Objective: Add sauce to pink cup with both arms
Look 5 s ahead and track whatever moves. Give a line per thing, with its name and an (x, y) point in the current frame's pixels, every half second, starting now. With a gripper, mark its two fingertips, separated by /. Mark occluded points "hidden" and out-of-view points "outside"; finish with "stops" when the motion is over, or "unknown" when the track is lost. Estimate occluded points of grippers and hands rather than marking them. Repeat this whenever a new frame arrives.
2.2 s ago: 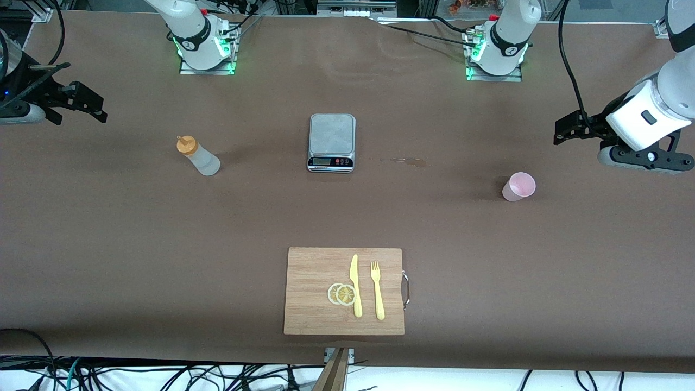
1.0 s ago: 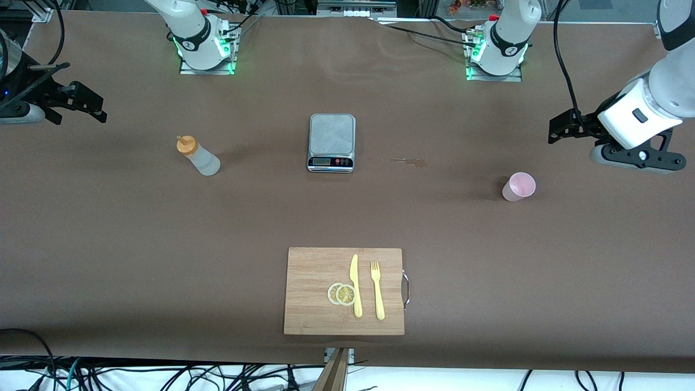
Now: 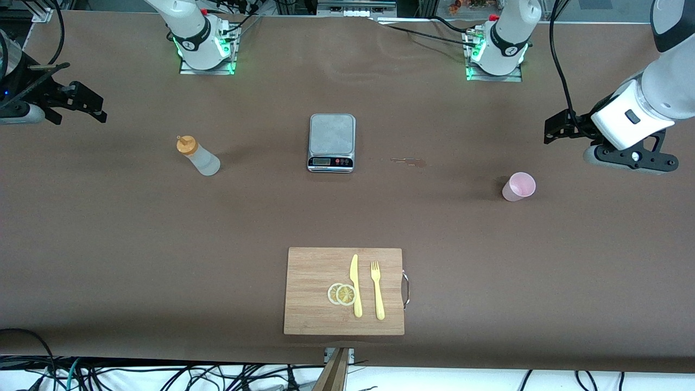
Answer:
pink cup: (519, 187) (519, 187) (519, 187) (519, 187) (519, 187) (519, 187) (519, 187) (519, 187) (517, 191) (505, 194) (445, 184)
robot's left gripper: (547, 139)/(589, 146) (553, 140)/(595, 147) (550, 144)/(591, 149) (542, 166)/(580, 170) (539, 182)/(572, 187) (528, 187)/(558, 191) (525, 188)/(554, 192) (524, 190)/(549, 194) (529, 193)/(532, 194) (519, 197)/(520, 198) (460, 190)/(461, 190)
robot's right gripper: (61, 121)/(103, 119) (61, 121)/(103, 119) (60, 121)/(102, 119) (60, 121)/(102, 119) (75, 125)/(115, 123) (112, 126)/(147, 113) (101, 140)/(121, 107) (118, 162)/(119, 127) (142, 175)/(136, 143) (160, 164)/(155, 136) (189, 172)/(186, 145)

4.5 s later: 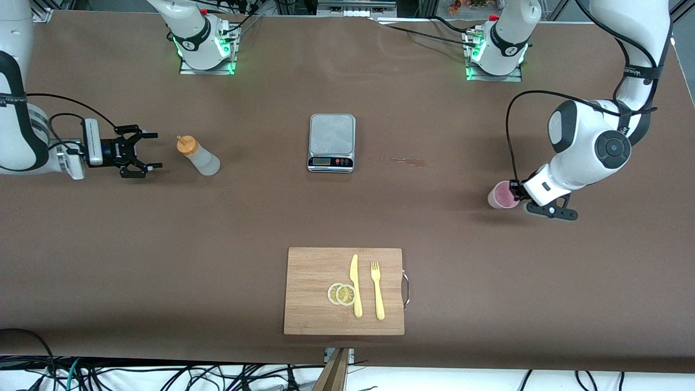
pink cup: (504, 194) (440, 183) (376, 159) (347, 142) (335, 134) stops
sauce bottle with orange cap: (200, 156) (200, 156) (200, 156) (203, 156) (201, 157) (196, 160) (190, 164) (206, 163) (240, 150) (267, 138) (281, 127)
robot's left gripper: (516, 198)/(518, 198) (455, 188)/(456, 188) (387, 161)/(389, 161) (352, 143)/(353, 143) (343, 137)/(344, 138) (339, 137)/(348, 142) (345, 127)/(375, 138) (423, 156)/(459, 159) (528, 157)/(566, 156) (580, 145)/(620, 148) (576, 141)/(616, 145)
robot's right gripper: (161, 164)/(157, 136) (191, 172)/(188, 146) (208, 172)/(204, 146) (217, 165)/(214, 147) (220, 160)/(218, 150) (202, 166)/(200, 157) (205, 172)/(202, 161) (217, 171)/(215, 160) (235, 161)/(234, 149) (266, 144)/(266, 132) (276, 135)/(278, 123)

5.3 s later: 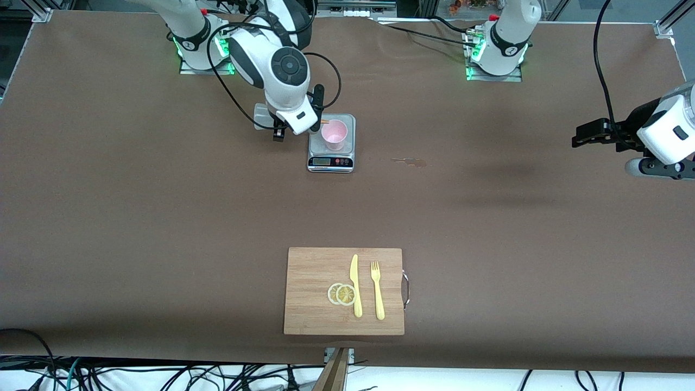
sauce bottle with orange cap: (285, 119) (289, 116) (291, 115) (291, 115) (286, 119) (273, 128) (238, 140) (191, 146) (174, 148) (181, 151) (186, 153)
robot's right gripper: (279, 130)/(280, 118) (280, 126)/(281, 115) (283, 127)/(285, 116) (282, 127)/(284, 115) (277, 132)/(279, 119) (267, 136)/(269, 122) (237, 151)/(237, 136) (199, 157)/(194, 143) (188, 152)/(181, 141) (200, 154)/(194, 142) (203, 159)/(192, 138)

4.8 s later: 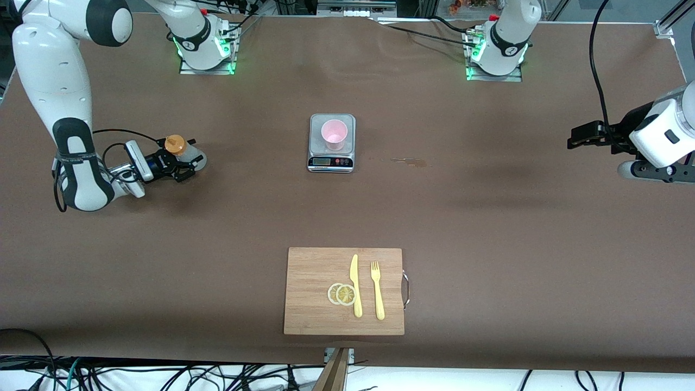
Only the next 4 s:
robot's right gripper: (203, 155)/(195, 141) (196, 167)/(183, 143) (155, 176)/(141, 151) (105, 170)/(99, 136) (94, 156)/(106, 121) (98, 139)/(130, 117) (98, 136)/(140, 122) (80, 127)/(123, 119) (80, 123)/(124, 118)

